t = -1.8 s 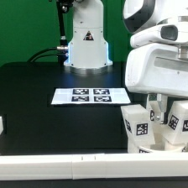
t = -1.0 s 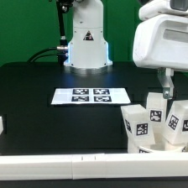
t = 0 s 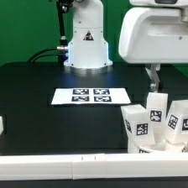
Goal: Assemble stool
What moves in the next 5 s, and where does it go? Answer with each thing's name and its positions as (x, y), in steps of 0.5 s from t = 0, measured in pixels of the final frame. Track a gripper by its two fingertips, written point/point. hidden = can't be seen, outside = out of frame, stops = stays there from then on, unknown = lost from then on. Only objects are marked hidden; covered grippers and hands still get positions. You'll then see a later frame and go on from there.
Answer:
white stool leg with tags: (177, 123) (177, 123) (177, 123) (177, 123) (177, 123) (178, 123) (177, 122) (171, 120) (166, 120) (162, 122) (162, 125)
white stool leg with tags: (139, 127) (139, 127) (139, 127) (139, 127) (139, 127) (138, 126) (137, 123) (134, 112) (135, 112) (136, 112) (134, 117)
white stool leg with tags: (156, 115) (156, 115) (156, 115) (156, 115) (156, 115) (156, 115) (158, 113) (162, 109) (168, 109) (172, 109) (172, 111)
round white stool seat: (158, 148) (158, 148) (158, 148) (158, 148) (158, 148) (158, 148) (156, 145) (153, 137) (154, 137) (155, 138) (156, 141)
gripper: (161, 91)/outside (174, 97)/outside (172, 98)/outside outside outside/(180, 100) (186, 124)/(177, 111) (180, 120)/(182, 115) (169, 115)/(184, 115) (156, 116)/(176, 119) (155, 115)/(174, 121) (156, 117)/(170, 125)

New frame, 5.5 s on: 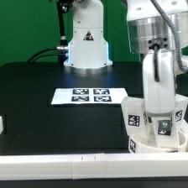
white stool leg with tags: (166, 128) (172, 130) (167, 126) (167, 125) (167, 125) (167, 125) (167, 125) (167, 125) (167, 125) (167, 125) (166, 126)
white stool leg with tags: (174, 114) (167, 113) (170, 112) stops
gripper: (166, 120)/(166, 127) (174, 123)/(165, 128) (179, 121)/(167, 127) (185, 99)/(186, 102) (170, 97)/outside (157, 97)/outside (163, 104)/outside (153, 108)/outside (148, 117)/(183, 111) (147, 125)/(182, 121) (155, 123)/(175, 124)

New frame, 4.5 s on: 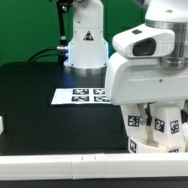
white stool leg with tags: (167, 125) (166, 126) (167, 130) (170, 131) (176, 130) (177, 131) (178, 130) stops
white stool leg with tags: (135, 120) (132, 119) (135, 120) (136, 121) (138, 124) (139, 127) stops
white stool leg with tags: (170, 112) (170, 113) (172, 115) (169, 115) (161, 115) stops
round white stool seat: (157, 142) (155, 142) (157, 144) (158, 144) (159, 147) (160, 148) stops
gripper: (147, 125)/(182, 121) (155, 123)/(175, 124) (163, 125)/(178, 130) (169, 123)/(176, 131) (184, 125)/(179, 132) outside/(182, 132) outside (183, 107)/outside (176, 102)/outside (178, 107)/outside (178, 111)/outside

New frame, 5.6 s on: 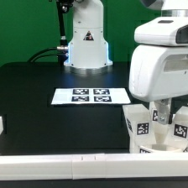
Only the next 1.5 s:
white stool leg with tags: (179, 130) (169, 131) (159, 131) (150, 131)
white stool leg with tags: (140, 126) (141, 121) (143, 116) (146, 113)
white stool leg with tags: (159, 115) (168, 118) (177, 121) (181, 125)
gripper: (166, 123)/outside (167, 121)/(185, 119) (152, 120)/(173, 123) (148, 118)/(163, 125)

